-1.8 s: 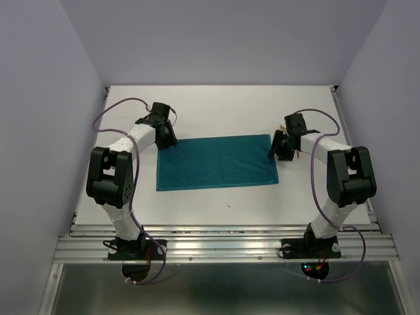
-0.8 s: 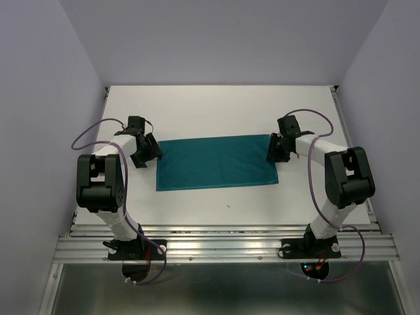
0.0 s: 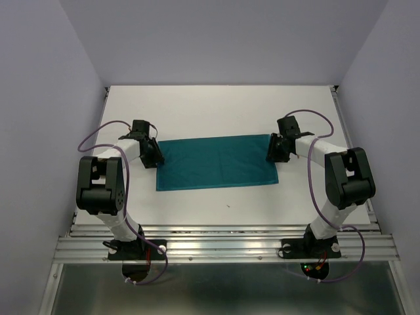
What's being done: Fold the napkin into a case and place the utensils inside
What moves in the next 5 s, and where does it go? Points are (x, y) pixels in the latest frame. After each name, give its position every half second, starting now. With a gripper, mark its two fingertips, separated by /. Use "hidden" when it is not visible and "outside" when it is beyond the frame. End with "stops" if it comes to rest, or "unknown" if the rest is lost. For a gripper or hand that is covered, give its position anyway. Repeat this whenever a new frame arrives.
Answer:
teal cloth napkin: (217, 163) (217, 163) (216, 162) (215, 162) (214, 161) (216, 161) (218, 160) (222, 159) (226, 160) (230, 160) (233, 160)
robot's left gripper: (156, 166)/(164, 162) (160, 165)/(160, 165) (160, 162)/(160, 162) (159, 157)/(159, 157) (160, 151)/(160, 151) (165, 147)/(165, 147) (171, 139)/(171, 139) (182, 129)/(182, 129) (194, 129)/(194, 129) (210, 130)/(210, 130) (232, 140)/(232, 140)
robot's right gripper: (265, 158)/(272, 160) (265, 158)/(273, 160) (245, 131)/(250, 132) (215, 136)/(215, 136) (212, 137)/(212, 137) (211, 137)/(211, 137) (210, 137)/(210, 137) (213, 137)/(214, 137) (268, 147)/(268, 147) (270, 163)/(270, 163) (266, 161)/(266, 161)

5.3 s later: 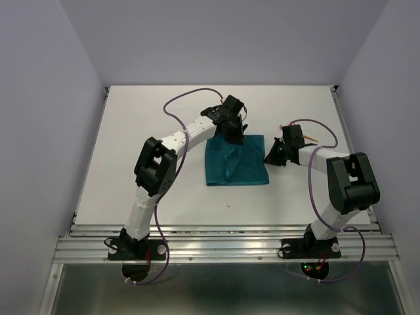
robot's left gripper: (242, 143)/(242, 143) (250, 142)/(250, 142) (255, 142)/(255, 142) (259, 145)/(259, 145) (259, 145)/(259, 145) (262, 147)/(262, 147) (264, 146)/(264, 146) (258, 150)/(266, 148) (228, 146)/(236, 143) (222, 167)/(228, 165) (222, 167)/(228, 165)
robot's right gripper: (265, 160)/(265, 160) (263, 159)/(263, 159) (260, 159)/(260, 160) (261, 161)/(261, 161) (265, 162)/(265, 162) (262, 162)/(262, 162) (262, 162)/(262, 162) (269, 162)/(270, 163) (276, 160)/(277, 160) (241, 152)/(243, 153) (243, 160)/(246, 161)

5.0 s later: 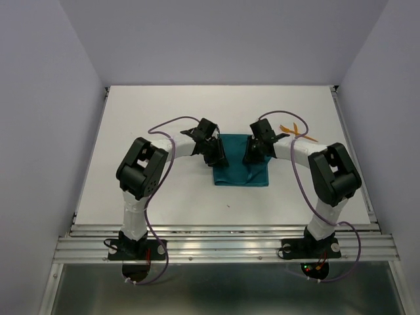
robot's left gripper: (222, 167)/(228, 165) (222, 167)/(228, 164) (214, 169)/(220, 168) (212, 179)/(215, 178) (218, 176)/(221, 176) (216, 185)/(218, 185) (216, 174)/(218, 174) (211, 177)/(214, 177) (211, 137)/(214, 136) (210, 138)/(213, 138) (210, 145)/(213, 145)
robot's right gripper: (243, 160)/(246, 161) (261, 174)/(264, 175) (262, 169)/(265, 170) (262, 176)/(264, 177) (264, 173)/(267, 173) (267, 177)/(269, 178) (267, 169)/(269, 170) (265, 170)/(267, 170) (265, 142)/(266, 143) (263, 144)/(265, 145) (267, 149)/(270, 150)

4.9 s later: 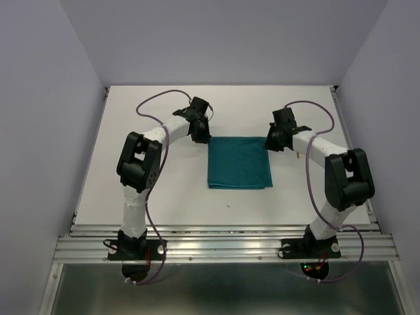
robot's left gripper: (207, 142)/(210, 142) (215, 186)/(218, 186) (216, 187)/(219, 186) (213, 186)/(216, 186) (213, 175)/(216, 175) (207, 161)/(210, 161) (200, 157)/(203, 156) (199, 158)/(202, 157) stops
robot's right gripper: (265, 146)/(267, 146) (269, 176)/(275, 178) (267, 183)/(272, 186) (266, 182)/(269, 184) (268, 182)/(268, 182) (266, 174)/(266, 174) (248, 148)/(248, 148) (236, 137)/(236, 137) (230, 136)/(230, 136) (228, 137)/(228, 137) (222, 136)/(226, 137)

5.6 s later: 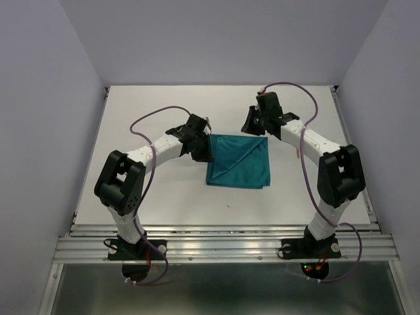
robot's left gripper: (210, 161)/(213, 160) (215, 167)/(217, 167) (215, 168)/(217, 168) (215, 170)/(217, 170) (214, 170)/(216, 170) (213, 171)/(215, 171) (212, 171)/(214, 171) (210, 172)/(213, 172) (210, 170)/(213, 170) (209, 167)/(211, 167) (215, 173)/(216, 173)
robot's right gripper: (242, 129)/(244, 130) (251, 145)/(252, 146) (252, 146)/(253, 146) (252, 145)/(253, 146) (254, 145)/(255, 145) (257, 142)/(258, 142) (258, 136)/(259, 136) (260, 136)/(261, 136) (266, 136)/(267, 136) (266, 132)/(267, 133) (260, 141)/(261, 141)

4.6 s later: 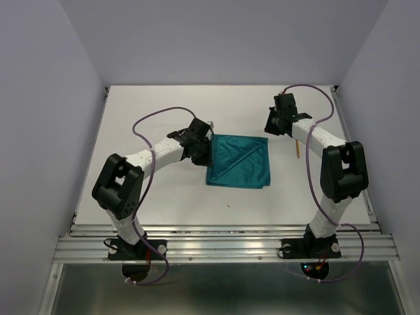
robot's left gripper: (210, 165)/(212, 165) (216, 174)/(216, 174) (213, 182)/(213, 182) (213, 173)/(213, 173) (212, 179)/(212, 179) (211, 172)/(212, 172) (216, 136)/(222, 135) (212, 134)/(221, 134) (217, 139)/(222, 139) (219, 138)/(219, 138) (214, 137)/(214, 137)
robot's right gripper: (266, 129)/(267, 130) (259, 143)/(260, 144) (258, 145)/(259, 145) (256, 142)/(257, 142) (252, 141)/(253, 141) (252, 140)/(253, 140) (255, 136)/(256, 136) (259, 140)/(260, 141) (259, 141)/(261, 141) (260, 141)/(261, 141) (261, 143)/(263, 144)

